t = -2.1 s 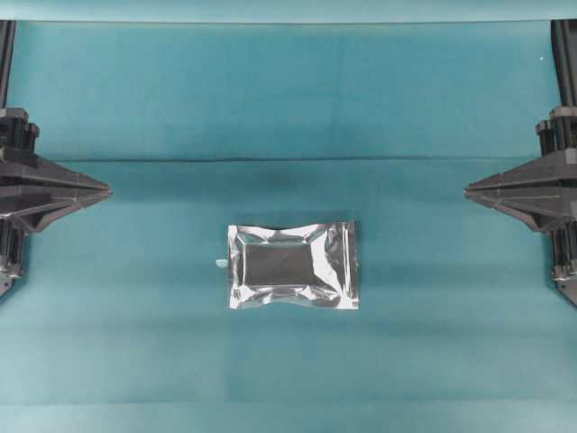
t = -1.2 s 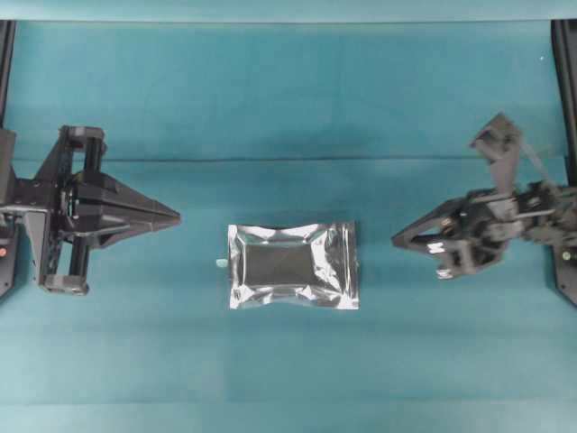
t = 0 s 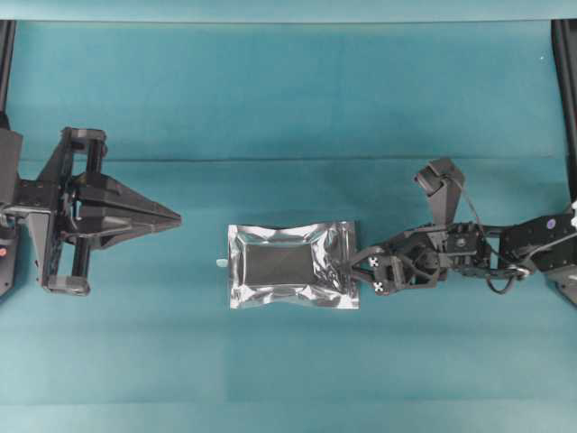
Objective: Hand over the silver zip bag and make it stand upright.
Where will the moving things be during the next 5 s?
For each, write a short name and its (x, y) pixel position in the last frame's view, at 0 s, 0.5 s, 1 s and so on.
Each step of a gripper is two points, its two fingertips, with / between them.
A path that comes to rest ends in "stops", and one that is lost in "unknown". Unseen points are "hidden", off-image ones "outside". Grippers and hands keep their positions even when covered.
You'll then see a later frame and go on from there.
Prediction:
silver zip bag: (293, 266) (291, 266) (288, 266) (284, 266) (284, 265) (292, 268) (303, 274) (301, 264) (290, 247) stops
robot's left gripper: (183, 217)/(183, 218) (183, 217)/(183, 218) (183, 217)/(183, 218) (183, 217)/(183, 218) (183, 217)/(183, 218) (183, 216)/(183, 217) (179, 216)/(179, 217) (168, 215)/(168, 216) (163, 216)/(163, 217) (165, 203)/(164, 216) (167, 191)/(162, 247)
robot's right gripper: (340, 267)/(369, 254) (323, 269)/(352, 256) (320, 267)/(348, 255) (337, 255)/(340, 254) (335, 250)/(336, 249) (333, 246)/(334, 244) (328, 250)/(329, 248) (306, 252)/(307, 250) (294, 223)/(294, 221) stops

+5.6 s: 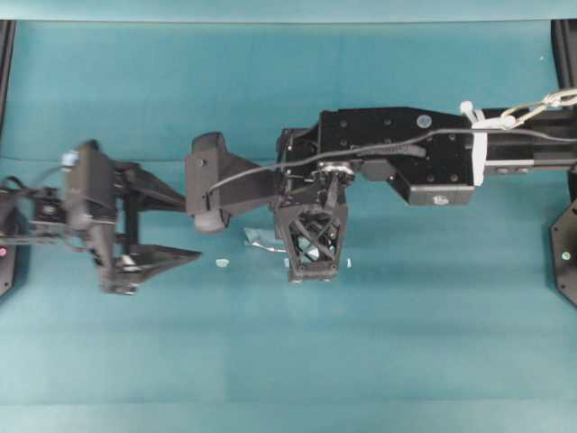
robot's left gripper: (205, 204)/(207, 257) (256, 213)/(261, 262) (281, 208)/(289, 256) (287, 209)/(295, 256) (285, 214)/(292, 255) (292, 224)/(296, 257) (291, 233)/(293, 254) (290, 234)/(292, 254) (289, 239)/(291, 258) stops
robot's right gripper: (290, 228)/(290, 226) (290, 230)/(290, 227) (290, 229)/(290, 227) (288, 230)/(287, 227) (287, 230)/(287, 227) (287, 230)/(287, 228) (287, 231)/(286, 228) (285, 230)/(285, 228) (285, 241)/(283, 218) (301, 250)/(299, 186) (338, 244)/(334, 176)

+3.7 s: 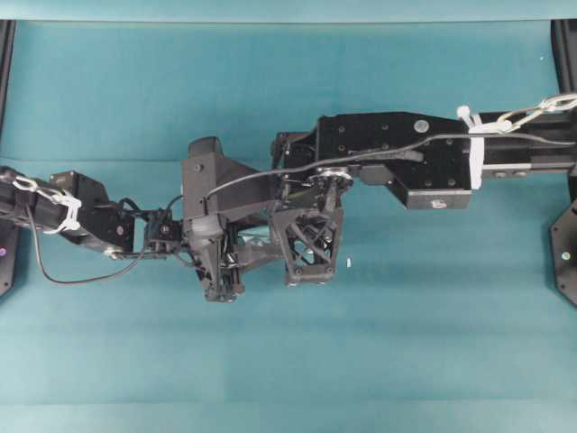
robot's right gripper: (284, 232)/(284, 227) (286, 256)/(285, 193) (317, 244)/(314, 178) (351, 251)/(346, 182) (386, 251)/(383, 181) (414, 248)/(411, 178) (418, 250)/(415, 180) stops

